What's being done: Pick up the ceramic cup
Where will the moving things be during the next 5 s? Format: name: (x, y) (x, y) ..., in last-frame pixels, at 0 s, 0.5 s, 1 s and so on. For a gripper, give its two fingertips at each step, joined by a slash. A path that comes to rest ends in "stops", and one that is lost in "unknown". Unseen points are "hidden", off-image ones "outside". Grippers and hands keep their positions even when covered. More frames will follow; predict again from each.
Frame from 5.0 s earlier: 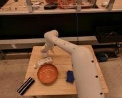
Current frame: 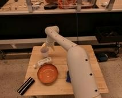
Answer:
robot's right gripper: (53, 52)/(42, 51) (53, 52)/(42, 51) (53, 52)/(42, 51) (53, 52)/(42, 51) (54, 52)/(42, 51) (54, 52)/(43, 51) (54, 52)/(43, 51) (53, 52)/(42, 53) (52, 53)/(45, 55) (49, 54)/(48, 54) (49, 54)/(49, 54)

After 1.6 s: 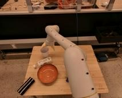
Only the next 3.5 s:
robot's right gripper: (53, 52)/(42, 51) (54, 52)/(43, 51) (54, 52)/(43, 51) (54, 51)/(43, 52) (53, 52)/(42, 53) (51, 54)/(46, 55) (49, 54)/(49, 54) (49, 54)/(49, 54)

